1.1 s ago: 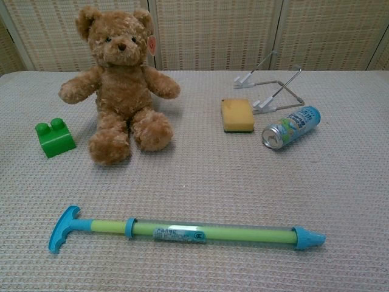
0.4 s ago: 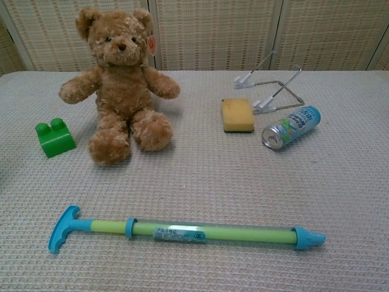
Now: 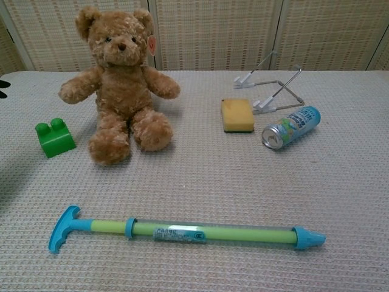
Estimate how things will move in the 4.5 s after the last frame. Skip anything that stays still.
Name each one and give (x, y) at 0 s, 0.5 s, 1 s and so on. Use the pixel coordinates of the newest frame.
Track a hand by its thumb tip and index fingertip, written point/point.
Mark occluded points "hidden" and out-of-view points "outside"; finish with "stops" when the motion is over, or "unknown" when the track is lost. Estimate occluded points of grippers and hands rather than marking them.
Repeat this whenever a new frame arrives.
brown teddy bear: (122, 88) (122, 88) (122, 88) (124, 88) (127, 88) (127, 88) (130, 88) (131, 88) (127, 90) (132, 89)
five-fingered robot hand: (0, 137)/(10, 85) (49, 120)/(52, 81) (68, 110)/(61, 81) (81, 104)/(73, 81) (87, 101)/(78, 80) (83, 96)/(76, 78) (88, 100)/(84, 82) (90, 99)/(85, 82) (90, 106)/(87, 89) (92, 100)/(87, 82)

